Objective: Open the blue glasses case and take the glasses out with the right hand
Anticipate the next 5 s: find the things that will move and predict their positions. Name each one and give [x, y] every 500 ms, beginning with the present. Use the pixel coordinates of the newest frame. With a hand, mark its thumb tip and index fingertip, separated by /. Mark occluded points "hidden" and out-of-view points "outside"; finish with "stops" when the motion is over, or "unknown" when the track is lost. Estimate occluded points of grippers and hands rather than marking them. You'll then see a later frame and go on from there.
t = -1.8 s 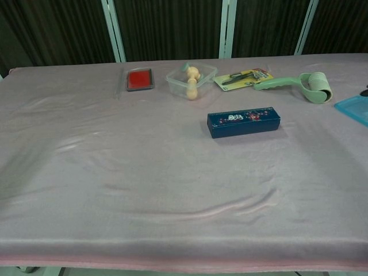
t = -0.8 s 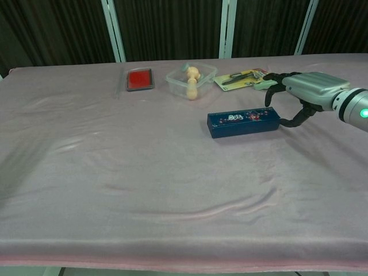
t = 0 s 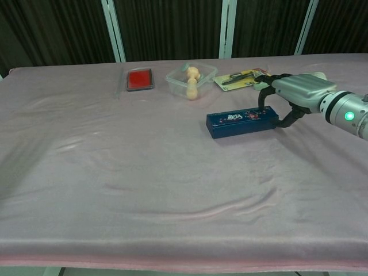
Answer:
blue glasses case: [242, 122] [241, 122] [240, 120] [237, 118] [237, 118] [234, 119] [226, 123] [229, 138] [260, 150] [279, 130] [286, 117]
wire-rimmed glasses: hidden hidden hidden hidden hidden hidden hidden hidden [268, 141] [281, 120] [289, 109]
right robot hand: [271, 120]/[261, 110] [264, 108]/[259, 107] [254, 96]/[248, 92] [249, 89]/[239, 75] [246, 106]/[230, 92] [241, 132]/[222, 119] [231, 146]/[213, 130] [261, 164]/[237, 149] [318, 174]/[288, 159] [325, 146]/[300, 137] [328, 118]/[307, 105]

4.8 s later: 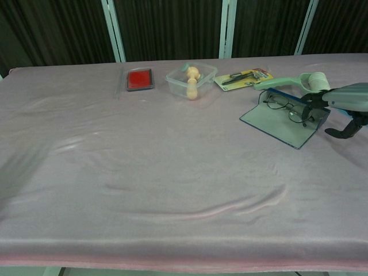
blue glasses case: [286, 117] [286, 117] [286, 117] [282, 121] [276, 126] [276, 126] [276, 126] [275, 126] [275, 125] [275, 125] [272, 119]
wire-rimmed glasses: [289, 109] [289, 109] [289, 109] [280, 112] [267, 117] [267, 117] [267, 117] [266, 116] [266, 116] [266, 115] [263, 110]
right robot hand: [325, 131]/[304, 119] [332, 93]/[314, 78] [304, 93]/[293, 90] [279, 99]/[269, 97] [255, 105]/[243, 104] [282, 105]/[269, 87] [279, 107]/[270, 96] [274, 106]/[268, 101] [272, 106]/[267, 102] [272, 105]/[268, 102] [269, 99]/[265, 95]

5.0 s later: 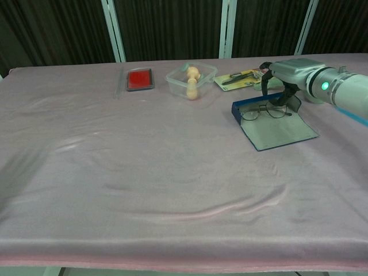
blue glasses case: [273, 120] [265, 107] [262, 105] [287, 96] [298, 105] [298, 112] stops
wire-rimmed glasses: [263, 110] [260, 100] [270, 137] [277, 133] stops
right robot hand: [270, 100]/[265, 96] [265, 86]/[260, 80] [265, 89]/[260, 81] [292, 75]/[289, 67] [296, 87]/[289, 70] [287, 105]/[280, 87] [292, 126]/[290, 118] [287, 128]/[285, 124] [282, 128]/[280, 126] [279, 129]/[278, 127] [279, 131]/[277, 128]

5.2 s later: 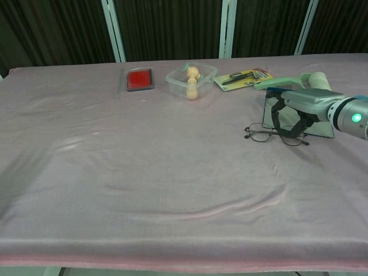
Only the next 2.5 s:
wire-rimmed glasses: [277, 134] [263, 132] [228, 134] [182, 140] [169, 142] [173, 144]
right robot hand: [278, 131]/[277, 129] [264, 128]/[263, 127] [230, 130]/[228, 128] [182, 137]/[179, 129] [186, 126]/[175, 97] [215, 109]/[199, 61]

